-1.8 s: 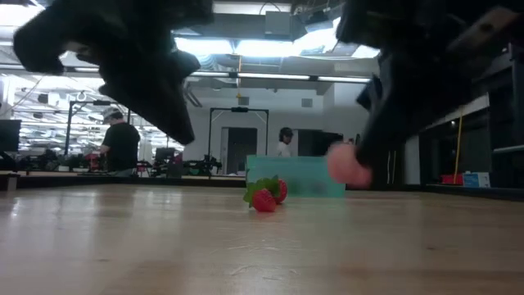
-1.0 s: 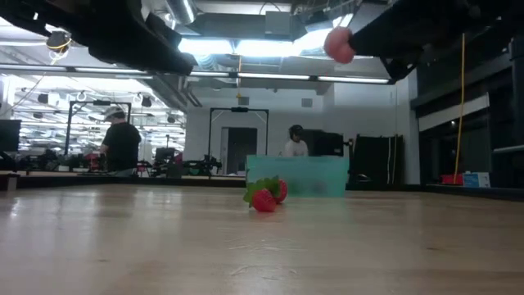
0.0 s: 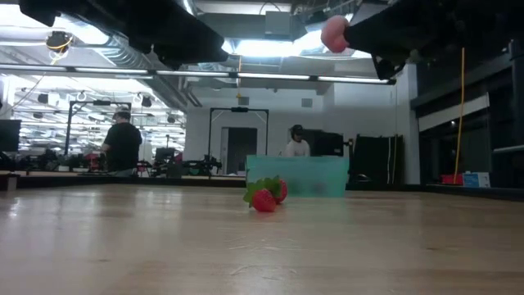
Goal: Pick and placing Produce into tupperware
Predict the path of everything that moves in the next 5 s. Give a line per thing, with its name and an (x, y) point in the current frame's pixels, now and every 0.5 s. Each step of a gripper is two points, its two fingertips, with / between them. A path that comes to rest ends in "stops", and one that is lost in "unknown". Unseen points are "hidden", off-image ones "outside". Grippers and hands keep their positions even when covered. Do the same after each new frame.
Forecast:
pink toy peach: (336, 34) (311, 32) (286, 27) (267, 30) (265, 30) (267, 34) (269, 39) (268, 74) (272, 107) (283, 138) (283, 154)
robot's left gripper: (227, 56)/(222, 45) (248, 51)/(245, 35) (266, 44)/(264, 27) (267, 42)/(263, 23) (266, 38)/(263, 27) (265, 35)/(264, 32) (266, 43)/(266, 41) (268, 81)/(268, 80) (264, 104)/(264, 104) (281, 140)/(282, 140) (278, 154)/(278, 154)
robot's right gripper: (341, 39)/(341, 40) (314, 40)/(313, 40) (291, 33)/(291, 33) (271, 33)/(271, 33) (271, 32)/(271, 32) (271, 31)/(271, 33) (274, 19)/(269, 37) (323, 12)/(311, 37) outside/(333, 9) (354, 14)/(335, 34) (357, 23)/(338, 42)

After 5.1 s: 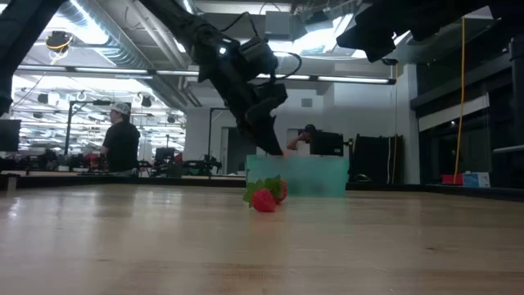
robot's left gripper: (278, 156)/(279, 156) (280, 159)/(282, 159) (279, 154)/(283, 155) (288, 96)/(290, 92) (249, 40)/(244, 31) (199, 34)/(187, 22) (177, 22)/(158, 8) (171, 21)/(151, 4) (169, 30)/(149, 15) (168, 36)/(148, 21) (166, 42)/(146, 28)
robot's right gripper: (357, 23)/(338, 41) (356, 21)/(337, 40) (357, 22)/(338, 41) (360, 15)/(340, 36) (356, 1)/(337, 26) (354, 0)/(337, 28) (340, 20)/(325, 45) (326, 54)/(317, 74) (298, 110)/(292, 115) (292, 151)/(281, 150) (281, 173)/(273, 170)

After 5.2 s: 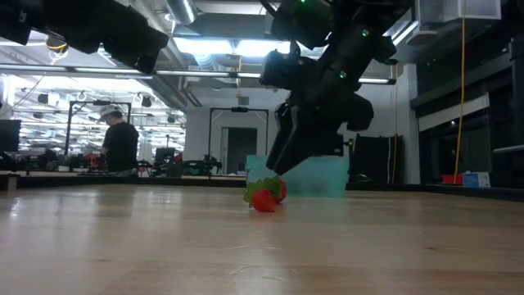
red toy strawberry: (274, 190) (272, 191) (269, 191) (254, 190) stops
robot's right gripper: (276, 172)/(268, 167) (277, 192)/(268, 184) (274, 197)/(267, 190) (273, 194)/(273, 194) (278, 197)/(277, 197) (283, 200)/(282, 200) (281, 200)/(278, 197) (264, 184)/(262, 181) (247, 169)/(247, 169) (248, 198)/(247, 193) (248, 197)/(248, 194)

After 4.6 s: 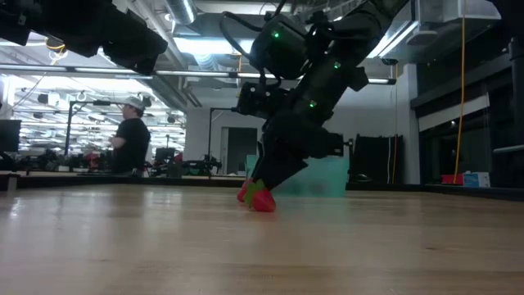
red toy strawberry: (251, 190) (251, 190) (255, 173) (272, 138) (302, 110) (318, 106) (323, 103) (327, 99) (332, 106) (318, 112) (307, 127)
robot's left gripper: (165, 47)/(145, 34) (165, 47)/(145, 34) (165, 47)/(145, 34) (164, 51)/(143, 39) (163, 55)/(142, 43) (163, 55)/(143, 44) (165, 56)/(145, 44) (166, 56)/(147, 45) (171, 59)/(154, 49) (172, 61)/(156, 51) (172, 63)/(156, 54)
robot's right gripper: (248, 198)/(247, 193) (248, 197)/(248, 195) (254, 190)/(254, 190) (265, 146)/(264, 149) (298, 111)/(298, 116) (313, 101)/(311, 108) (330, 86)/(323, 95) (319, 97)/(321, 103) (323, 105)/(329, 109) (311, 117)/(317, 120) (306, 127)/(311, 131)

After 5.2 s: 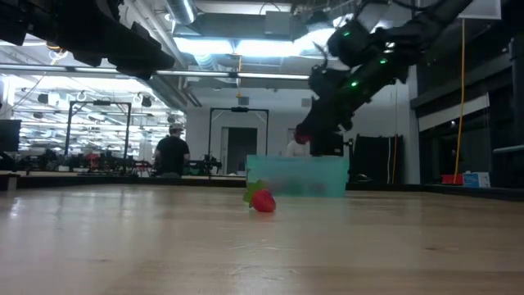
red toy strawberry: (303, 135) (283, 152) (281, 164) (281, 169) (280, 177) (278, 184) stops
robot's left gripper: (173, 63)/(157, 54) (171, 68)/(156, 60) (171, 68)/(156, 59) (171, 67)/(156, 59) (171, 67)/(156, 59) (171, 67)/(156, 59) (175, 64)/(160, 55) (181, 48)/(167, 37) (208, 73)/(202, 64) (245, 112)/(239, 111) (255, 123)/(246, 125)
robot's right gripper: (297, 135)/(302, 138) (280, 150)/(283, 153) (275, 161)/(278, 163) (275, 163)/(279, 166) (272, 161)/(281, 167) (271, 160)/(283, 169) (273, 107)/(276, 121) (344, 40)/(335, 59) (384, 67)/(371, 84) (387, 82)/(375, 99) (392, 79)/(377, 97)

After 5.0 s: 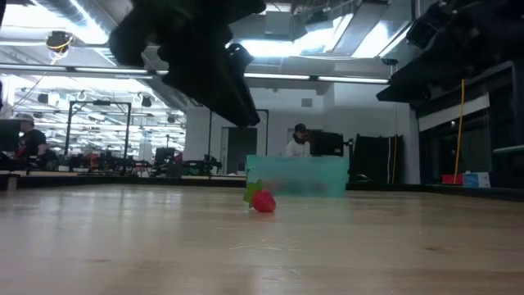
robot's left gripper: (255, 123)/(246, 125) (265, 138)/(252, 142) (267, 173)/(251, 180) (258, 178)/(244, 184) (246, 211)/(230, 217) (248, 206)/(235, 211) (241, 200)/(227, 203) (249, 193)/(238, 199) (249, 190)/(234, 198) (255, 185)/(240, 194) (263, 174)/(249, 183)
robot's right gripper: (392, 79)/(377, 97) (395, 76)/(379, 95) (396, 77)/(379, 95) (396, 77)/(379, 95) (396, 77)/(379, 95) (397, 78)/(380, 96) (397, 79)/(380, 97) (397, 79)/(380, 97) (397, 79)/(380, 97) (395, 91)/(379, 108) (386, 97)/(371, 113)

